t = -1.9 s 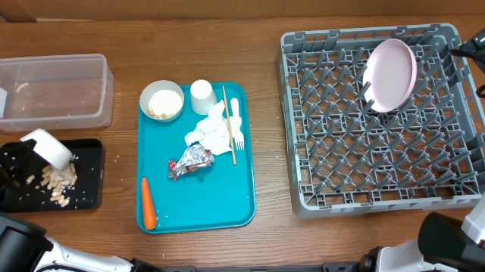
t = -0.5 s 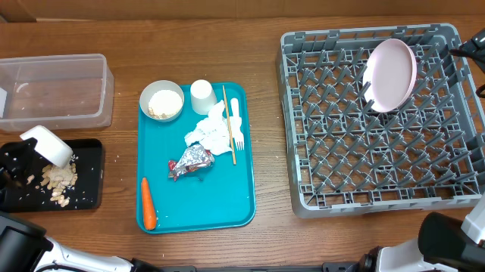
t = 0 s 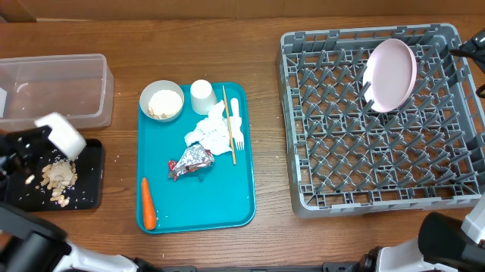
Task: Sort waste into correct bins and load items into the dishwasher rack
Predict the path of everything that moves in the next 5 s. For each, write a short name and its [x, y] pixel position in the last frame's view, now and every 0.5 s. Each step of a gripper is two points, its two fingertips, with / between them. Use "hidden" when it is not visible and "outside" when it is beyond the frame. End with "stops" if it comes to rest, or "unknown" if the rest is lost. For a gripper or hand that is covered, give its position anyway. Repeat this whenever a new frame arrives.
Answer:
white bowl: [61, 136] [101, 126] [133, 134] [151, 140] [159, 144] stops
red and silver foil wrapper: [192, 162] [192, 162] [192, 162] [192, 162] [192, 162] [194, 170] [199, 178] stops
robot's left gripper: [51, 127]/[51, 127] [127, 113]/[127, 113] [160, 125]/[160, 125] [180, 132]/[180, 132] [177, 137]/[179, 136] [175, 138]/[182, 136] [162, 99]/[187, 97] [168, 109]/[190, 114] [167, 106]/[184, 110] [167, 107]/[182, 112] [168, 112]/[183, 116]

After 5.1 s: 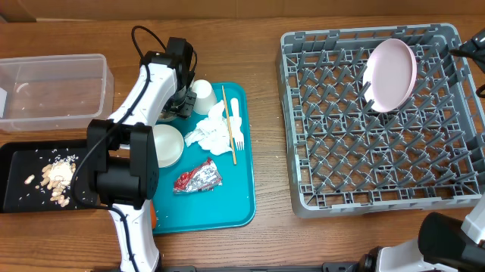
grey bowl: [161, 101] [157, 104] [140, 100] [122, 96] [83, 106] [44, 131] [40, 155] [59, 153] [68, 150] [68, 147] [63, 149]
white rice: [164, 104] [159, 108] [141, 104] [123, 99] [82, 109] [43, 133] [39, 159] [57, 164] [67, 163] [70, 163] [69, 170]
robot's left gripper: [169, 112]/[182, 115] [176, 113]/[176, 113] [173, 106]/[174, 106] [160, 83]/[160, 83] [91, 90]/[91, 90] [52, 112]/[52, 111] [36, 137]/[36, 137] [55, 138]/[55, 138] [61, 136]/[61, 136] [55, 133]/[55, 132] [50, 140]/[50, 140]

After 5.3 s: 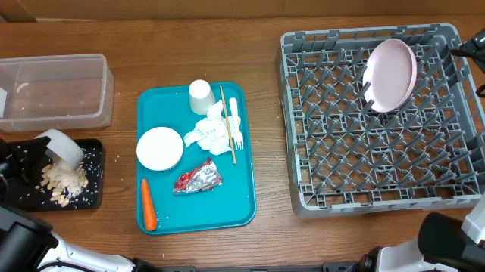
grey bowl: [60, 150] [59, 148] [60, 147] [62, 148] [63, 150] [65, 149] [65, 148] [72, 143] [86, 123] [127, 98] [149, 94]
robot's left gripper: [49, 139]/[49, 138] [48, 138]/[48, 138] [48, 136]/[48, 136] [50, 137]/[50, 137] [51, 139]/[51, 139] [52, 140]/[52, 140] [52, 137]/[52, 137] [63, 136]/[63, 136] [75, 109]/[75, 109] [150, 83]/[150, 83] [166, 87]/[166, 87]

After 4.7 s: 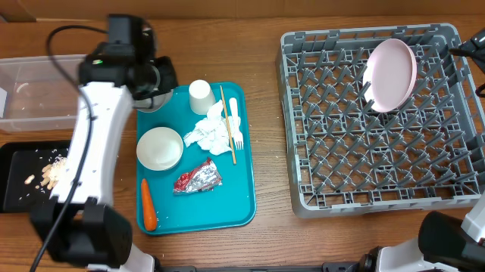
grey bowl: [150, 90] [149, 97] [157, 101] [162, 103] stops
robot's left gripper: [168, 81]/[168, 81] [167, 90]/[168, 90] [178, 97]/[178, 97] [173, 97]/[181, 95] [153, 98]/[174, 94] [164, 122]/[164, 122] [172, 148]/[172, 148] [163, 157]/[163, 157] [165, 143]/[165, 143] [160, 136]/[160, 136] [159, 135]/[159, 135]

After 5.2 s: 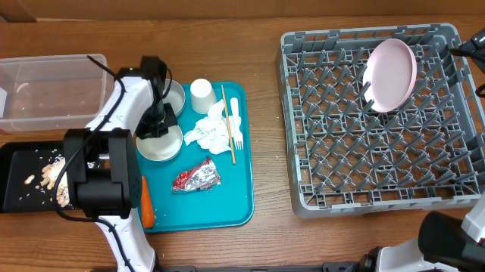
red and silver foil wrapper: [197, 177] [197, 177] [197, 177] [197, 177] [197, 177] [197, 177] [198, 178] [205, 186] [211, 177] [133, 110] [83, 74]
robot's left gripper: [159, 136]/[159, 136] [151, 115]/[157, 113] [121, 115]/[159, 99] [180, 143]/[220, 142] [193, 163]/[225, 167] [193, 166]/[221, 172] [191, 167]/[216, 173] [202, 170]/[206, 171] [204, 159]/[205, 159] [127, 68]/[127, 68] [60, 71]/[60, 70]

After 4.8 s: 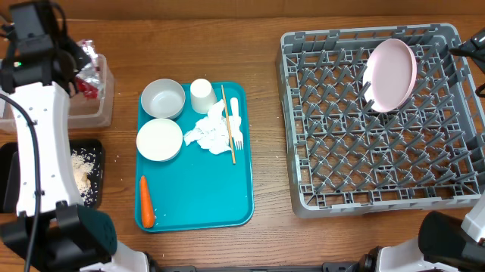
red and silver foil wrapper: [86, 70] [78, 79] [66, 104] stops
crumpled white napkin: [213, 131] [213, 131] [213, 131] [213, 131] [213, 131] [213, 131] [213, 131] [213, 131] [213, 131] [211, 132] [204, 119]
robot's left gripper: [64, 63]/[64, 63] [54, 75]/[55, 74] [35, 97]/[64, 71] [127, 70]/[156, 52] [202, 111]/[237, 109] [189, 116]/[224, 115] [193, 124]/[225, 125] [194, 131]/[223, 133] [208, 132]/[208, 132] [209, 129]/[209, 129] [193, 109]/[193, 109]

